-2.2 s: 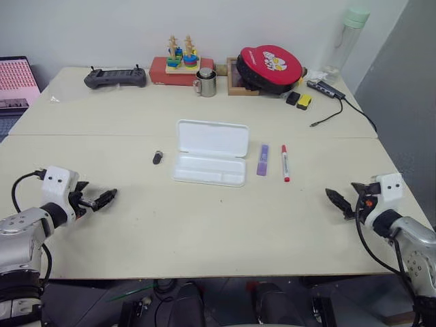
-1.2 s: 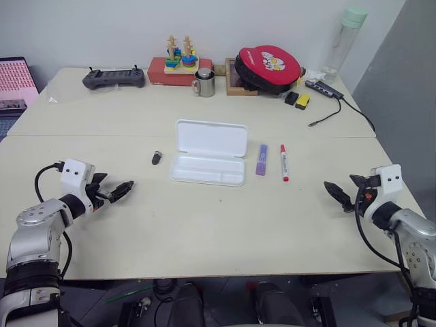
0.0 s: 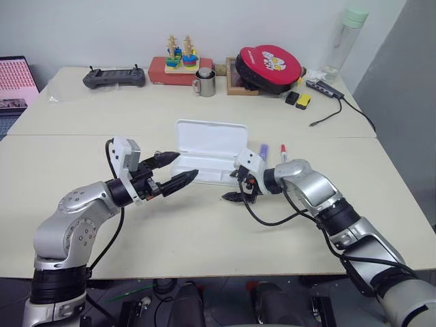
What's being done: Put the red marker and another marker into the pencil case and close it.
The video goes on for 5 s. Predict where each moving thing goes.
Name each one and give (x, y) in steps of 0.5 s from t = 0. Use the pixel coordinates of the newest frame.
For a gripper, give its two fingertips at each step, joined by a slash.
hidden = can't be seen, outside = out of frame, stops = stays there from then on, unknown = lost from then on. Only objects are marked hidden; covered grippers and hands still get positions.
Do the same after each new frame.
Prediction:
white plastic pencil case: (211, 153) (213, 157) (211, 169) stops
red and white marker: (285, 163) (285, 163) (285, 163) (285, 163) (285, 163) (285, 163) (286, 162) (261, 166) (218, 171) (214, 177) (213, 180)
left gripper: (181, 154)/(199, 171) (179, 152)/(197, 168) (181, 155)/(199, 171) (197, 158)/(213, 175) (234, 157)/(247, 179) (243, 154)/(254, 178) (241, 147)/(255, 170) (212, 154)/(228, 175) (166, 174)/(183, 193) (171, 169)/(189, 188) (202, 156)/(217, 177)
right gripper: (221, 197)/(230, 175) (223, 194)/(225, 186) (224, 202)/(225, 196) (233, 192)/(240, 181) (276, 159)/(300, 149) (275, 168)/(293, 159) (282, 171)/(292, 166) (264, 173)/(268, 169) (227, 177)/(230, 171) (219, 179)/(224, 163) (249, 162)/(266, 147)

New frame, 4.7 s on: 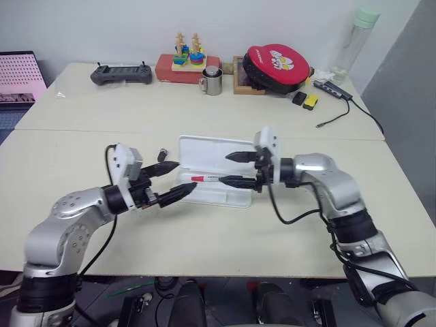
purple highlighter marker: hidden (262, 159) (262, 157) (264, 157) (281, 128) (211, 177) (192, 193) (195, 195) (198, 196) stops
left gripper: (180, 163)/(198, 183) (216, 151)/(230, 172) (216, 148)/(230, 170) (215, 149)/(229, 171) (203, 144)/(219, 164) (148, 168)/(168, 180) (134, 179)/(155, 190) (134, 178)/(156, 188) (132, 167)/(156, 175) (144, 160)/(168, 164) (150, 157)/(171, 158)
right gripper: (218, 179)/(225, 157) (269, 150)/(293, 140) (254, 163)/(272, 156) (261, 166)/(271, 161) (279, 139)/(287, 135) (217, 186)/(221, 176) (199, 201)/(202, 189) (201, 201)/(203, 188) (198, 199)/(204, 174) (190, 155)/(207, 128) (193, 141)/(213, 114)

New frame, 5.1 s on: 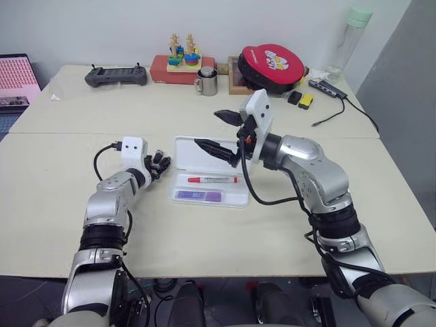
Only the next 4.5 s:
white plastic pencil case: (209, 172) (209, 172) (209, 172) (209, 172) (209, 172) (209, 172) (209, 172) (208, 172) (205, 185) (206, 188)
small black USB drive: (157, 157) (157, 153) (188, 160) (236, 186) (237, 197) (235, 198) (234, 198) (234, 198) (234, 199) hidden
left gripper: (151, 156)/(170, 157) (153, 153)/(161, 152) (184, 160)/(190, 161) (233, 183)/(235, 188) (234, 192)/(236, 199) (232, 175)/(236, 199) (178, 147)/(193, 166) (155, 140)/(174, 156) (156, 146)/(175, 164) (163, 152)/(182, 169)
right gripper: (194, 140)/(214, 113) (198, 139)/(217, 113) (222, 156)/(239, 129) (254, 183)/(267, 155) (252, 188)/(268, 159) (250, 177)/(267, 149) (235, 132)/(242, 121) (228, 134)/(231, 129) (220, 169)/(222, 164) (220, 179)/(222, 175)

